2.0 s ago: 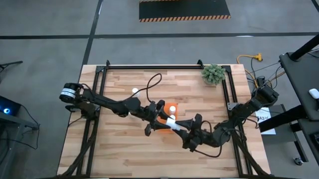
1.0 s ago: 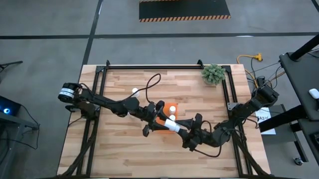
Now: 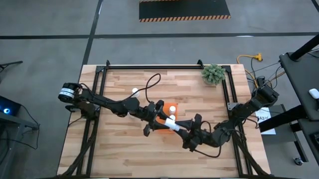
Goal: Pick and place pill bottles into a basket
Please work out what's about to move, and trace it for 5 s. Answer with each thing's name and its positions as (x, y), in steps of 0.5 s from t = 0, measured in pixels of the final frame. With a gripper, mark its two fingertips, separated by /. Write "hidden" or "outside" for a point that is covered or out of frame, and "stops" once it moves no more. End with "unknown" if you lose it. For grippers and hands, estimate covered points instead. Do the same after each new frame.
white pill bottle: (172, 124) (172, 125) (171, 124) (172, 122) (172, 119) (168, 115) (167, 117) (168, 119) hidden hidden hidden
robot's left gripper: (172, 120)/(170, 126) (173, 120)/(170, 127) (173, 119)/(169, 128) (173, 116)/(169, 126) (164, 110)/(160, 121) (152, 101)/(150, 113) (147, 102)/(146, 114) (145, 96)/(147, 108) stops
robot's right gripper: (173, 128)/(175, 122) (173, 127)/(175, 123) (173, 127)/(175, 123) (174, 125)/(176, 121) (175, 123)/(177, 118) (171, 119)/(172, 113) (170, 119)/(170, 114) (171, 121)/(170, 116) (167, 124)/(165, 119) (165, 127)/(163, 122) (164, 128)/(163, 123)

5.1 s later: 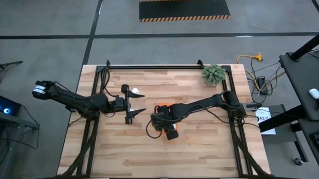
robot's right gripper: (165, 128)/(163, 123) (164, 128)/(162, 123) (163, 129)/(162, 124) (164, 130)/(162, 123) (161, 130)/(158, 122) (157, 129)/(156, 121) (155, 129)/(153, 121) (164, 126)/(161, 117) (181, 118)/(179, 107) (195, 113)/(193, 102) (205, 109)/(203, 98)

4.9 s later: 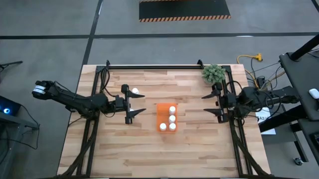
robot's left gripper: (144, 96)/(146, 108) (144, 96)/(146, 108) (144, 96)/(146, 108) (145, 97)/(146, 108) (146, 98)/(147, 109) (147, 99)/(149, 110) (149, 100)/(150, 111) (150, 103)/(150, 114) (147, 106)/(146, 117) (141, 105)/(142, 115) (138, 105)/(141, 114)
robot's right gripper: (203, 109)/(201, 98) (215, 107)/(213, 96) (215, 107)/(213, 97) (210, 110)/(209, 100) (204, 111)/(204, 102) (200, 109)/(201, 100) stops

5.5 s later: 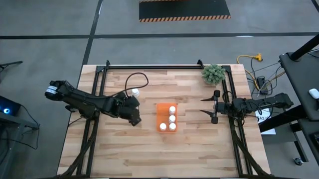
robot's left gripper: (134, 104)/(138, 112) (132, 104)/(138, 112) (128, 105)/(134, 112) (127, 104)/(133, 111) (126, 106)/(132, 113) (128, 107)/(134, 113) (128, 107)/(134, 113) stops

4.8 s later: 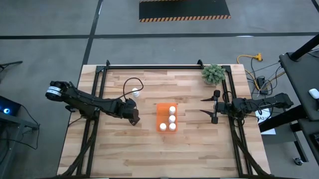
white pill bottle: hidden hidden (139, 113) hidden hidden hidden (161, 117) hidden hidden hidden hidden
robot's left gripper: (130, 109)/(135, 115) (131, 110)/(134, 114) (135, 110)/(138, 114) (143, 109)/(145, 114) (152, 112)/(153, 116) (151, 112)/(152, 116) (157, 112)/(157, 117) (162, 113)/(162, 118) stops

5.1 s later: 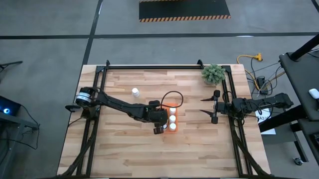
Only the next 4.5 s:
robot's left gripper: (163, 115)/(164, 119) (164, 114)/(164, 119) (163, 114)/(164, 120) (164, 115)/(165, 121) (157, 111)/(158, 117) (148, 98)/(151, 104) (146, 95)/(149, 101) (142, 92)/(146, 97) (140, 90)/(144, 94) (139, 89)/(144, 95)

